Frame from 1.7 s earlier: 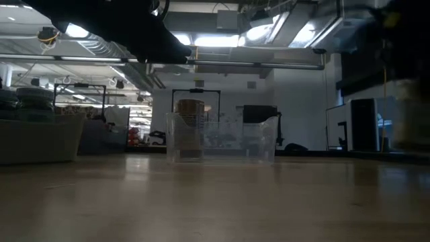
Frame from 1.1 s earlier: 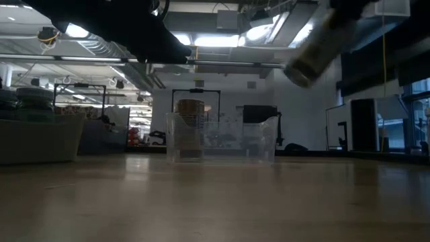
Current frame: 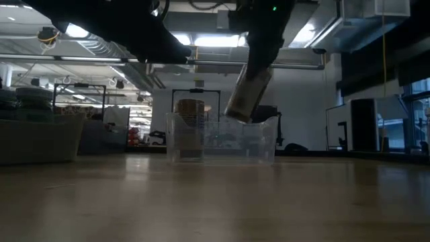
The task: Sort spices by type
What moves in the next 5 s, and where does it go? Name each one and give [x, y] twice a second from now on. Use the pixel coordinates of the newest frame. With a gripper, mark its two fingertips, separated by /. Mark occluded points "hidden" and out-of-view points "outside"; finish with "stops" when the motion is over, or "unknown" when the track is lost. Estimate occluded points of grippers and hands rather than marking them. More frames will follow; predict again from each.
spice jar with tan lid: [248, 93] [253, 125] [249, 132] stops
robot's right gripper: [250, 83]/[254, 85] [253, 115]/[256, 113] [250, 118]/[252, 115] [260, 104]/[260, 103] [305, 48]/[296, 58] [370, 50]/[356, 62] [391, 71]/[384, 71] [425, 98]/[416, 96] outside outside outside

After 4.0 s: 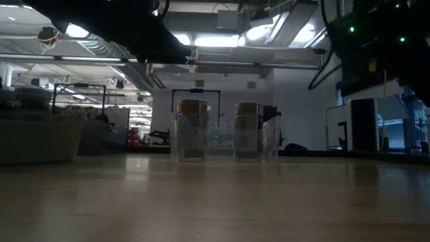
spice bottle with white cap: hidden hidden hidden hidden [404, 133] [390, 134] [356, 132] [318, 125] [299, 115] [292, 117] [282, 128]
robot's right gripper: outside outside outside outside [420, 115]/[415, 114] [392, 115]/[387, 117] [357, 107]/[350, 113] [324, 96]/[315, 105] [306, 82]/[294, 89] [302, 94]/[290, 98] [293, 101]/[280, 105]

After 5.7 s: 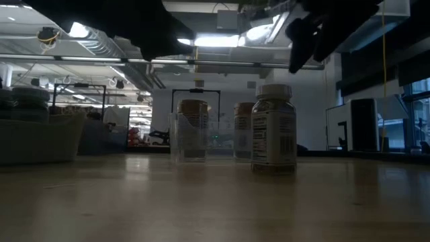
spice bottle with white cap: [274, 129] [274, 129] [274, 129] [274, 129] [277, 129] [276, 130] [275, 130] [275, 130] [245, 99] [157, 68] [38, 46]
robot's left gripper: [194, 50]/[197, 38] [232, 45]/[237, 32] [269, 59]/[281, 46] [273, 87]/[289, 80] [282, 95]/[300, 89] [280, 84]/[296, 77] [278, 100]/[292, 95] [280, 112]/[292, 109] [268, 86]/[276, 81] [176, 45]/[178, 37] [67, 39]/[68, 34]
robot's right gripper: [317, 67]/[294, 77] [316, 87]/[303, 92] [310, 104]/[304, 102] [311, 105]/[304, 103] [311, 111]/[304, 108] [310, 115]/[303, 111] [310, 115]/[303, 111] [310, 115]/[303, 111] [312, 115]/[303, 112] [309, 111]/[300, 109] [297, 96]/[288, 92]

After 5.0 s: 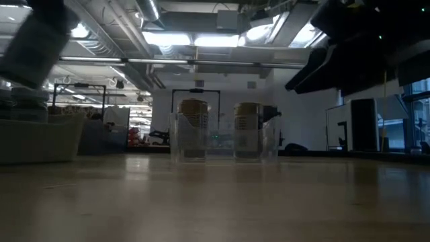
spice bottle with white cap: [38, 46] [3, 57] [1, 105] [11, 121] [13, 122] [12, 123] stops
robot's left gripper: [67, 39]/[68, 34] [17, 48]/[17, 49] [6, 83]/[13, 88] [27, 104]/[37, 107] [28, 105]/[42, 109] [30, 83]/[41, 79] [33, 73]/[42, 64] [90, 39]/[93, 18] [151, 44]/[157, 33] [191, 80]/[200, 80] [196, 84]/[203, 89]
robot's right gripper: [297, 96]/[288, 92] [294, 92]/[285, 86] [292, 88]/[283, 83] [291, 88]/[283, 83] [291, 88]/[283, 83] [291, 88]/[283, 83] [292, 88]/[283, 83] [292, 88]/[283, 84] [314, 91]/[298, 91] [376, 75]/[353, 86] outside

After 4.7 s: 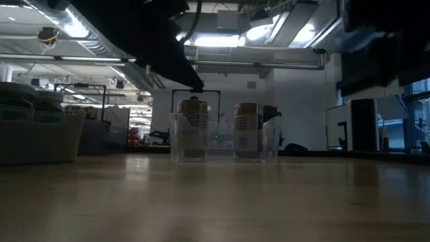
robot's right gripper: [407, 75]/[388, 89] outside outside outside outside [386, 107]/[385, 107] [389, 107]/[384, 109] [413, 118]/[405, 119] [420, 116]/[411, 120] [425, 116]/outside [422, 117]/outside

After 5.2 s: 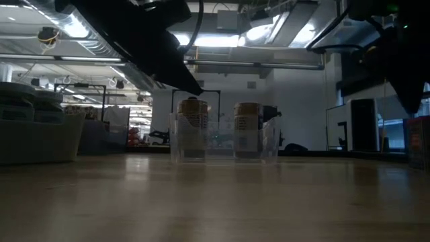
red rectangular spice tin: [424, 143] [424, 143] [424, 143] [424, 143] [423, 143] [422, 143] [390, 135] [336, 122] [282, 108] [268, 125] [257, 138]
robot's left gripper: [196, 87]/[203, 93] [197, 86]/[204, 91] [197, 86]/[204, 91] [197, 86]/[204, 91] [197, 86]/[204, 91] [197, 86]/[204, 91] [197, 85]/[204, 92] [198, 86]/[205, 92] [193, 84]/[198, 91] [185, 81]/[188, 87] [185, 82]/[188, 87]
robot's right gripper: [418, 118]/outside [424, 120]/outside [410, 122]/outside [421, 123]/outside [418, 128]/outside outside [408, 147]/[412, 145] [346, 129]/[342, 131] [286, 114]/[281, 115] [265, 133]/[261, 133] [256, 131]/[249, 133]

